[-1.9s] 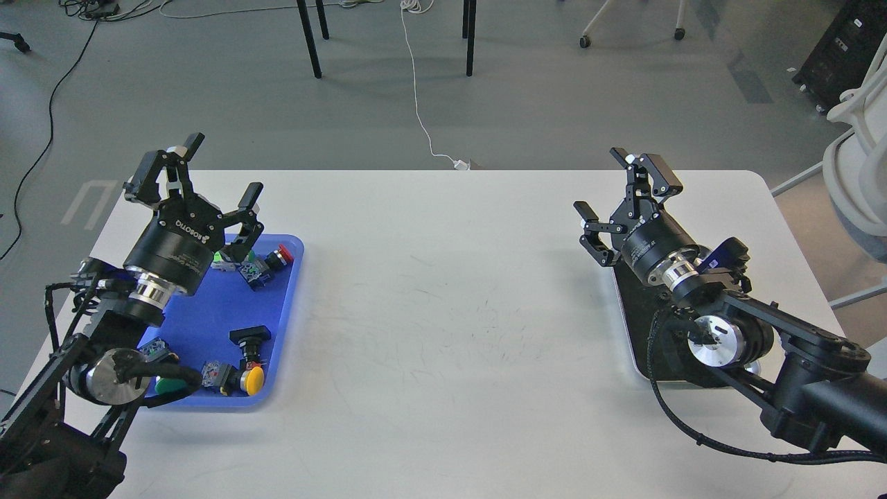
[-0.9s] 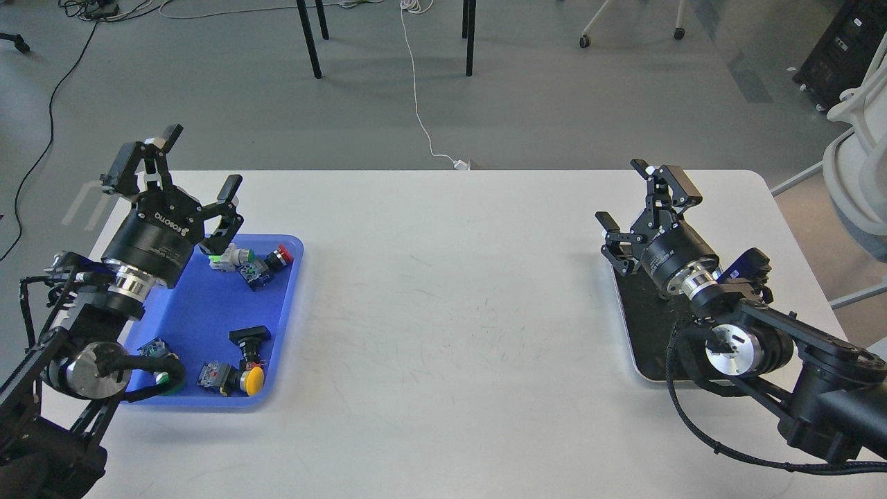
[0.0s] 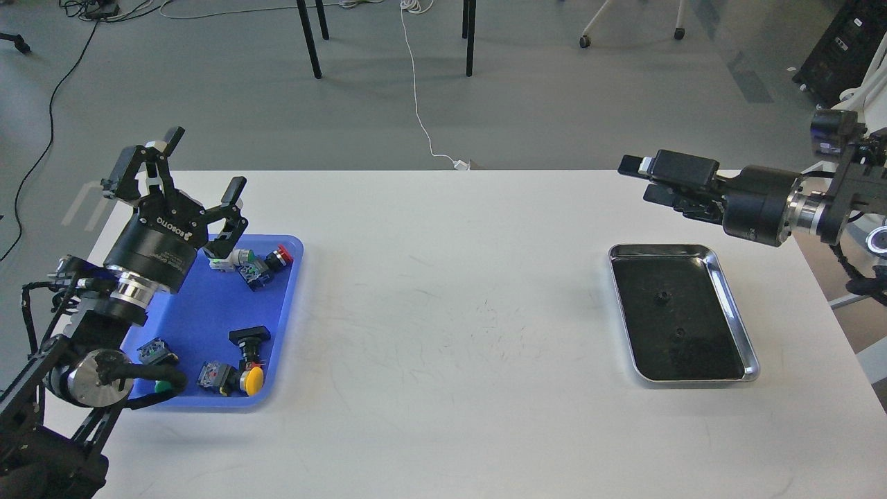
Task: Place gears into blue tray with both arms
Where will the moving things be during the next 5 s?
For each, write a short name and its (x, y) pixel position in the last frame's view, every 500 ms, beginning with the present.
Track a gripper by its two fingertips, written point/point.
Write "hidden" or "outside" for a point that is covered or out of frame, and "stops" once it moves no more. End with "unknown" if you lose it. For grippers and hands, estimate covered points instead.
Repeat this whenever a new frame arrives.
small black gear: (663, 295) (663, 295) (663, 295) (663, 295) (663, 295) (663, 295) (663, 295) (661, 295) (669, 268) (616, 261) (532, 280)
robot's left gripper: (182, 126)/(242, 172) (190, 138)/(248, 184) (201, 142)/(257, 188) (203, 142)/(259, 188) (202, 143)/(259, 189) (202, 143)/(259, 189) (202, 144)/(258, 189) (202, 144)/(258, 189) (201, 143)/(257, 189) (200, 142)/(256, 188) (195, 140)/(250, 187)
robot's right gripper: (623, 171)/(645, 198) (673, 244)/(714, 227) (666, 267)/(703, 244) (668, 300)/(697, 280) (663, 300)/(689, 282) (654, 305)/(678, 288) (653, 303)/(668, 292) (657, 301)/(664, 297) (665, 278)/(672, 273) (593, 228)/(601, 223) (458, 276)/(465, 269)

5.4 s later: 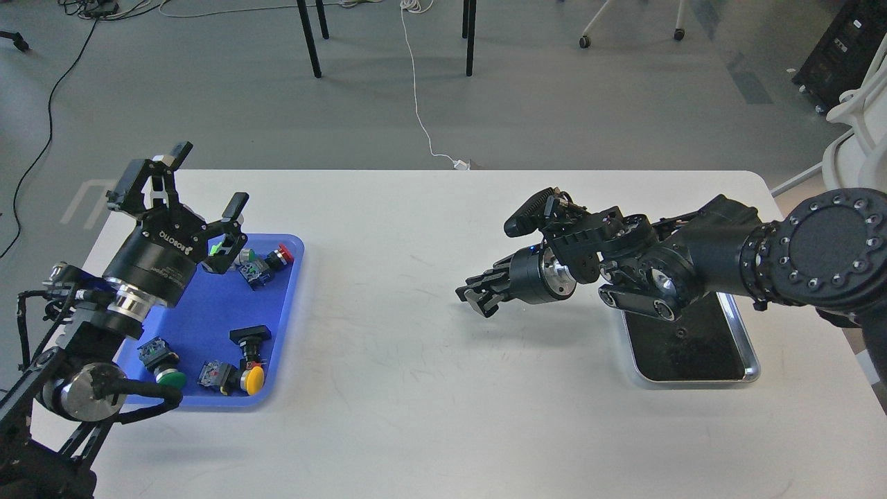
small black gear: (467, 295) hidden hidden hidden hidden (474, 319) (474, 319) (474, 319) (474, 319) (473, 317) (419, 285)
robot's left gripper: (190, 142)/(245, 188) (190, 144)/(244, 190) (189, 145)/(244, 192) (189, 146)/(244, 192) (191, 140)/(238, 190) (353, 172)/(350, 206) (479, 324)/(454, 279) (492, 335)/(472, 293) (489, 338)/(472, 304) (480, 328)/(477, 322) (454, 294)/(450, 287)
robot's right gripper: (466, 298)/(472, 292) (461, 317)/(469, 310) (466, 322)/(476, 311) (454, 322)/(485, 294) (481, 206)/(515, 216) (670, 153)/(642, 202) (708, 193)/(669, 240) stops

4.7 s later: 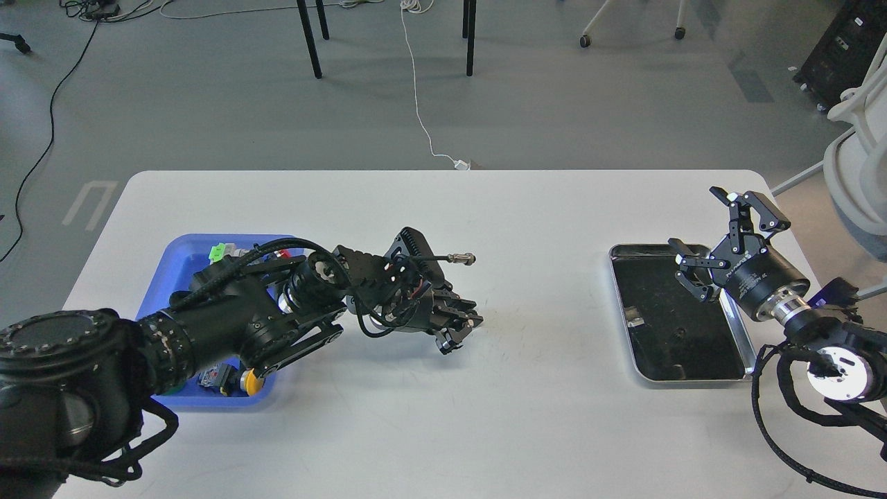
small black gear: (473, 316) (368, 255) (222, 288) (191, 306) hidden hidden hidden hidden hidden hidden hidden
robot's left gripper: (478, 324)/(476, 318) (371, 261)/(367, 256) (231, 292)/(225, 287) (199, 310)/(189, 304) (203, 319)/(165, 297) (263, 154)/(245, 179) (278, 147)/(307, 194) (286, 160)/(315, 206) (288, 162)/(318, 208) (287, 171)/(316, 217) (284, 170)/(312, 215)
robot's right gripper: (712, 195)/(673, 241) (711, 195)/(672, 242) (702, 197)/(664, 244) (701, 200)/(663, 246) (699, 200)/(662, 246) (697, 196)/(659, 243) (689, 203)/(659, 253) (679, 282)/(716, 288) (668, 321)/(703, 295) (665, 345)/(692, 322) (672, 345)/(688, 330)

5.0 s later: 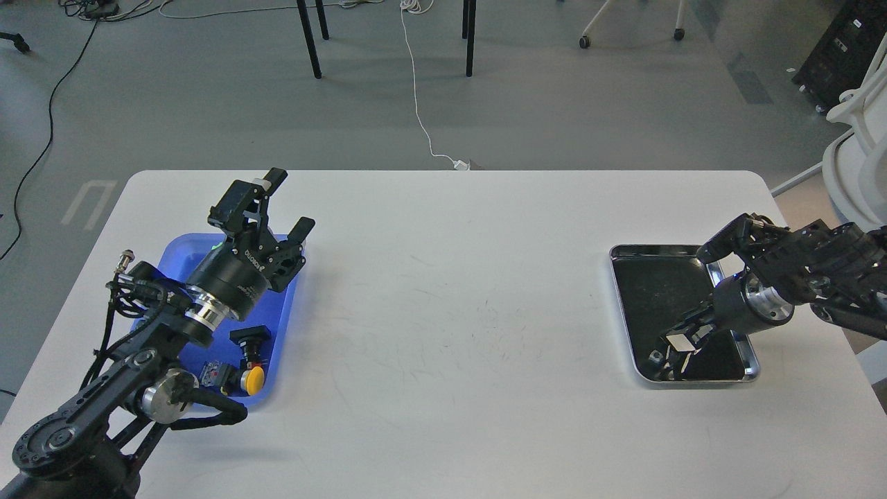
small black gear: hidden (679, 333) (678, 333) (657, 332) (580, 310) (506, 290) (482, 316) (473, 329) stops
robot's left gripper: (284, 169)/(312, 215) (285, 170)/(313, 216) (285, 170)/(313, 216) (285, 170)/(314, 216) (285, 168)/(313, 213) (256, 160)/(287, 206) (243, 169)/(277, 214) (243, 169)/(276, 214) (244, 169)/(277, 214) (242, 160)/(276, 206) (412, 221)/(395, 231)
robot's right gripper: (672, 345)/(689, 331) (684, 351)/(701, 337) (679, 347)/(694, 335) (678, 341)/(684, 336) (651, 301)/(657, 295) (504, 297)/(510, 290) (473, 326)/(479, 319) (475, 337)/(483, 328) (463, 346)/(491, 319) (478, 261)/(515, 259) (628, 135)/(610, 187)

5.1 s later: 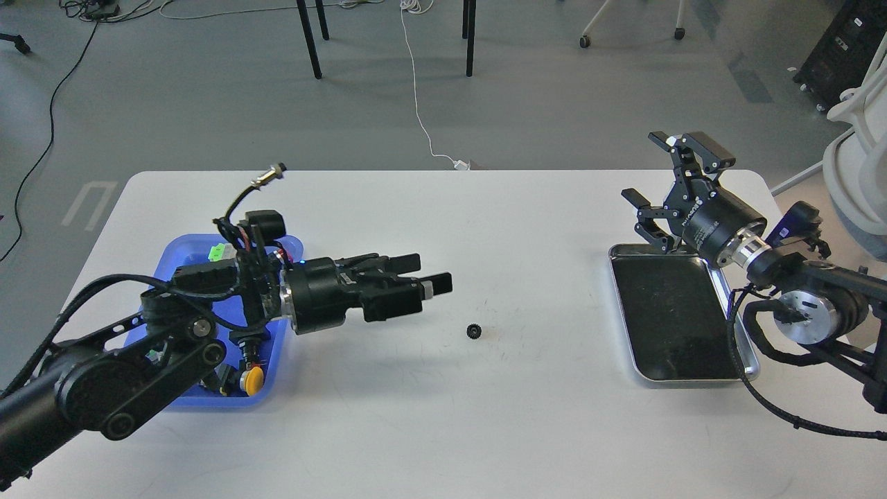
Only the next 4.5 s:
small black gear: (474, 331) (474, 331) (474, 331) (474, 331) (465, 321) (355, 258) (270, 290) (248, 304) (236, 310) (233, 316)
robot's left gripper: (446, 270)/(418, 259) (468, 342)/(448, 300) (490, 348)/(476, 316) (489, 348)/(481, 329) (484, 335)/(481, 328) (354, 260)/(349, 254) (276, 294)/(269, 289) (252, 309)/(242, 303) (251, 309)/(216, 288) (285, 129)/(298, 174)
robot's right gripper: (649, 140)/(624, 192) (694, 196)/(657, 243) (703, 205)/(666, 252) (705, 204)/(668, 251) (704, 205)/(667, 253) (710, 200)/(671, 248) (698, 205)/(661, 253) (695, 211)/(658, 259) (695, 215)/(658, 263) (682, 214)/(645, 263)

